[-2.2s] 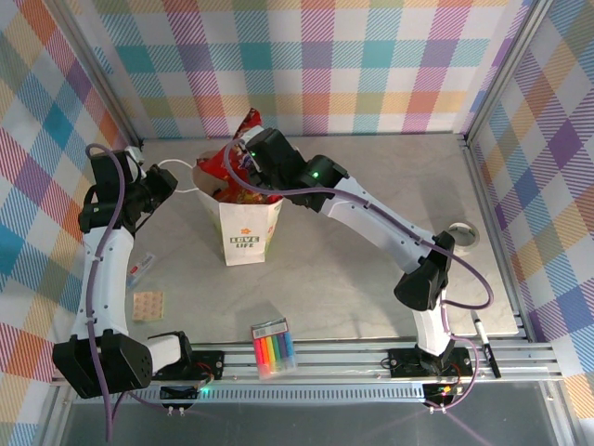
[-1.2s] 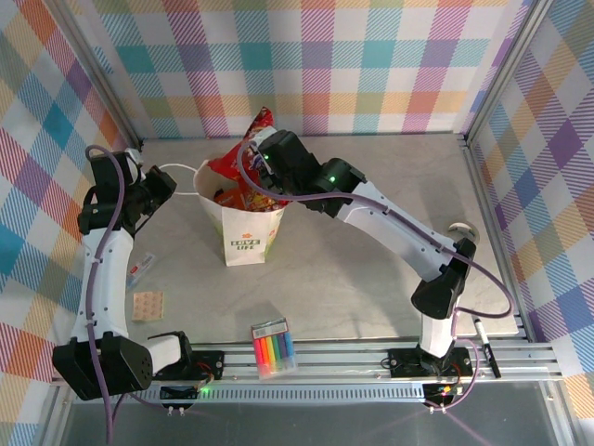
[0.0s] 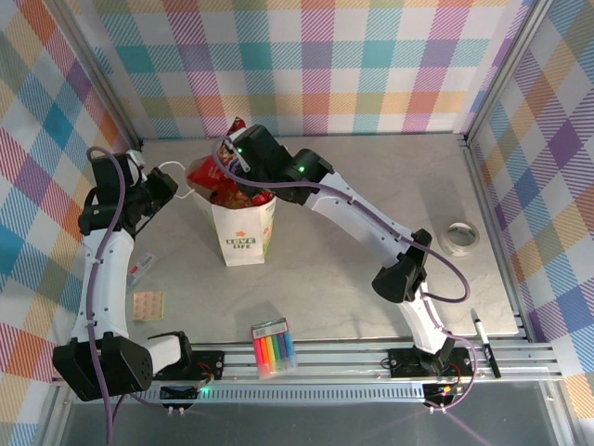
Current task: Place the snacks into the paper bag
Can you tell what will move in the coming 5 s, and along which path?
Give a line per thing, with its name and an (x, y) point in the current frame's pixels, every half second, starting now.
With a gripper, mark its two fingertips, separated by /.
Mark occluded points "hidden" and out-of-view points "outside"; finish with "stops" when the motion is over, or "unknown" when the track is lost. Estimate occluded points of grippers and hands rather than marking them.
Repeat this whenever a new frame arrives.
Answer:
red snack packet: (228, 170) (224, 175) (223, 181) (225, 184) (227, 185) (228, 186) (230, 187) (231, 187) (240, 184) (270, 173) (295, 172)
white printed paper bag: (235, 209) (232, 209) (232, 209) (233, 209) (234, 209) (234, 208) (235, 208) (235, 208) (243, 205) (273, 195) (300, 192)
robot's left gripper: (172, 184)/(172, 184) (172, 185)/(173, 184) (172, 185)/(173, 184) (172, 185)/(173, 184) (172, 184)/(173, 183) (171, 179)/(172, 178) (180, 175)/(181, 175) (189, 171)/(190, 171) (211, 159)/(212, 159) (240, 144)/(240, 144) (265, 136)/(265, 136)
robot's right gripper: (243, 176)/(247, 173) (234, 184)/(238, 182) (232, 195)/(236, 193) (236, 201)/(249, 191) (237, 167)/(245, 162) (234, 176)/(246, 169) (262, 150)/(284, 141) (275, 161)/(288, 157) (275, 154)/(276, 154) (298, 132)/(298, 132) (332, 122)/(333, 121)

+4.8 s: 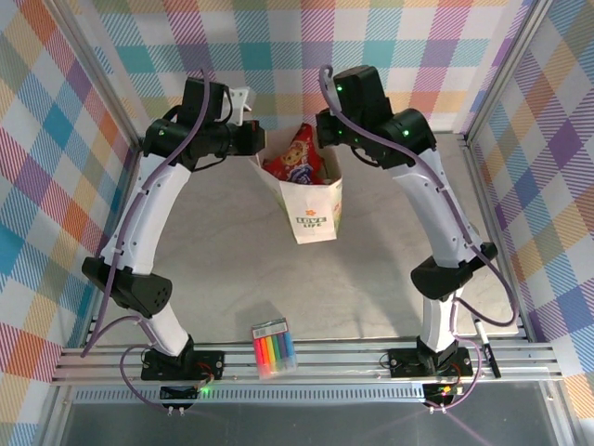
red snack packet: (296, 164) (293, 190) (297, 187) (295, 187) (295, 187) (294, 189) (292, 192) (295, 188) (300, 190) stops
white printed paper bag: (303, 183) (295, 210) (300, 207) stops
robot's left gripper: (263, 139)/(264, 139) (264, 170)/(264, 170) (251, 166)/(252, 166) (250, 166)/(252, 166) (248, 171)/(249, 171) (242, 172)/(242, 172) (239, 171)/(239, 171) (236, 171)/(240, 171) (236, 172)/(252, 172) (190, 171)/(217, 168) (182, 214)/(209, 207)
robot's right gripper: (324, 120)/(324, 120) (342, 160)/(343, 160) (342, 151)/(353, 150) (355, 141)/(362, 141) (284, 160)/(292, 158) (284, 171)/(292, 169) (302, 188)/(310, 186) (316, 183)/(324, 181) (318, 160)/(336, 157) (387, 153)/(416, 155) (404, 190)/(432, 198)

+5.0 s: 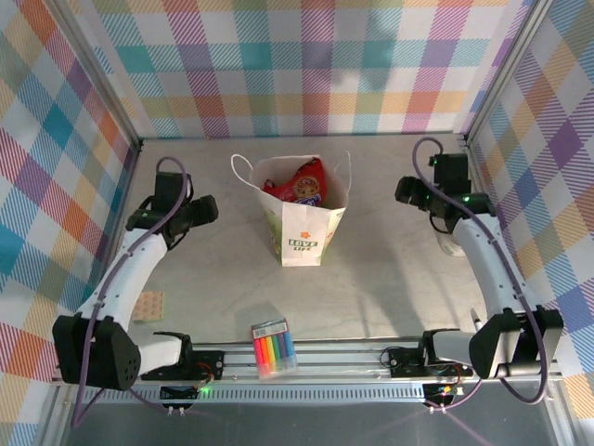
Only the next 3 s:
robot's left gripper: (182, 214)/(209, 207) (194, 221)/(220, 217) (195, 217)/(221, 215) (193, 226)/(219, 224) (189, 222)/(220, 219) stops
robot's right gripper: (404, 189)/(433, 197) (405, 217)/(434, 227) (405, 211)/(434, 218) (396, 219)/(424, 221) (392, 214)/(422, 214) stops

